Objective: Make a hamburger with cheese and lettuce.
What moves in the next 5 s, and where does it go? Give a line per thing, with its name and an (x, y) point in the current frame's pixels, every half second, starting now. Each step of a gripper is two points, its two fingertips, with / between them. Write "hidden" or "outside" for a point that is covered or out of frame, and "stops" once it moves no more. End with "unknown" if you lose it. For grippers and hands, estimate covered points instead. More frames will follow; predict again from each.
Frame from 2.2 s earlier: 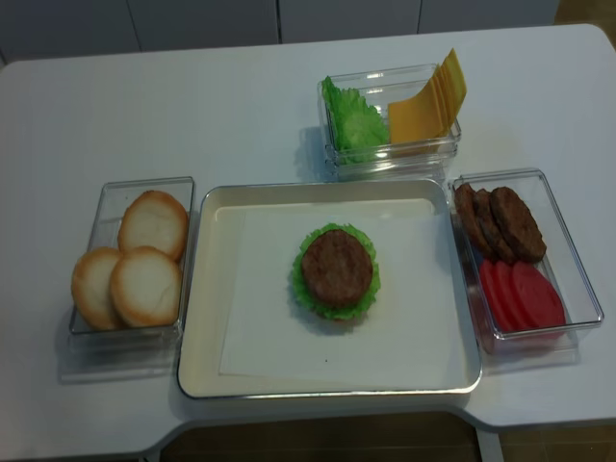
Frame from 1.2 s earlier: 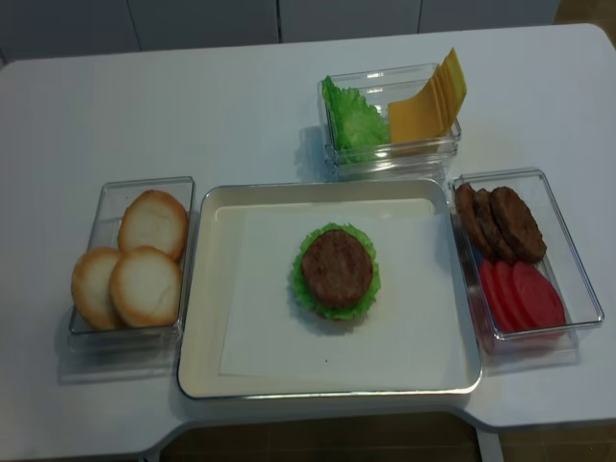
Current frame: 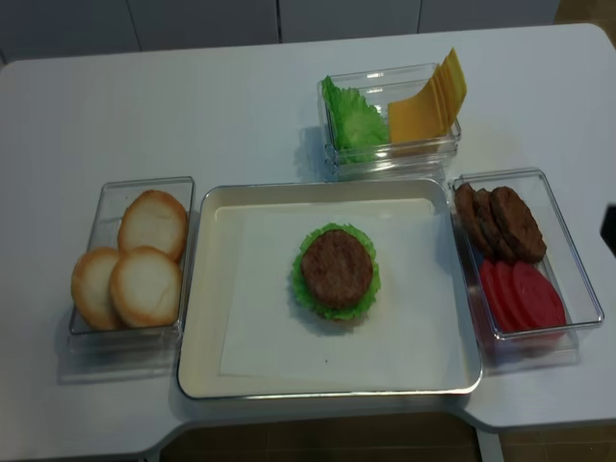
black robot gripper: outside (521, 89)/(528, 69) (477, 41)/(483, 23) (466, 46)/(471, 30) (456, 63)/(460, 47) (448, 77)/(450, 61) (450, 75)/(452, 61) (448, 74)/(449, 63) stops

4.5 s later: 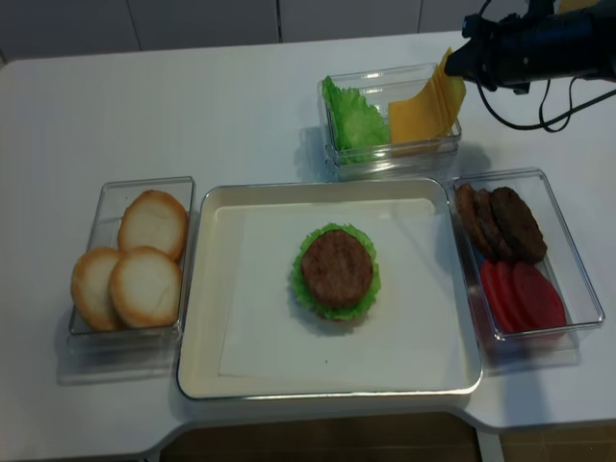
yellow cheese slice: (449, 89) (449, 87) (449, 73) (450, 58) (452, 59) (452, 62) (420, 87) (419, 83) (442, 56) (459, 95) (441, 161)
black robot gripper: (447, 72)/(447, 65) (445, 71)/(445, 64) (446, 54)/(446, 47) (448, 33)/(448, 26) (451, 32)/(451, 26) (453, 33)/(453, 26) (419, 63)/(419, 56) (418, 58)/(418, 50) (440, 22)/(440, 14) (458, 54)/(458, 45) (442, 119)/(442, 109)

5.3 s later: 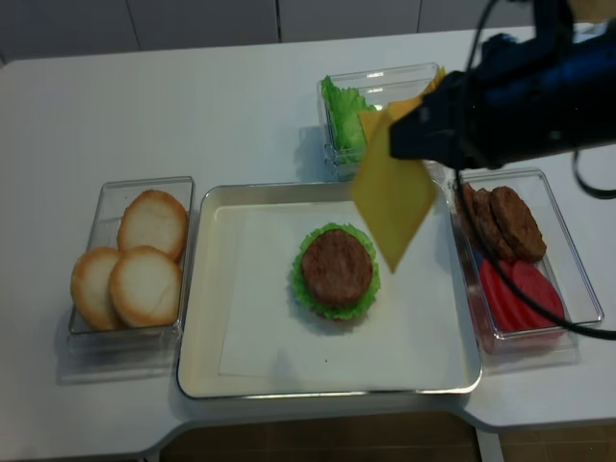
yellow cheese slice: (393, 190) (330, 227) (309, 256) (312, 244) (317, 249) (318, 257) (319, 265) (320, 261) (325, 253) (331, 250) (334, 262)
black robot gripper: (393, 150)/(393, 141) (325, 191)/(325, 183) (301, 225)/(301, 218) (305, 212)/(305, 205) (312, 216)/(311, 208) (313, 223)/(311, 215) (314, 231)/(312, 223) (316, 225)/(314, 217) (321, 215)/(319, 208) (326, 218)/(324, 212) (330, 238)/(327, 231)

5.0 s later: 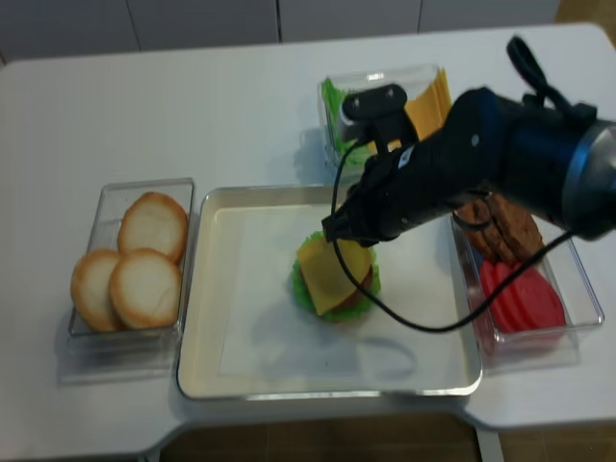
black robot gripper: (330, 238)/(327, 231) (333, 241)/(330, 234) (331, 239)/(329, 232) (330, 237)/(327, 231) (333, 241)/(325, 228) (350, 241)/(329, 215) (394, 236)/(373, 208) (464, 237)/(447, 210) (534, 238)/(520, 213) outside outside

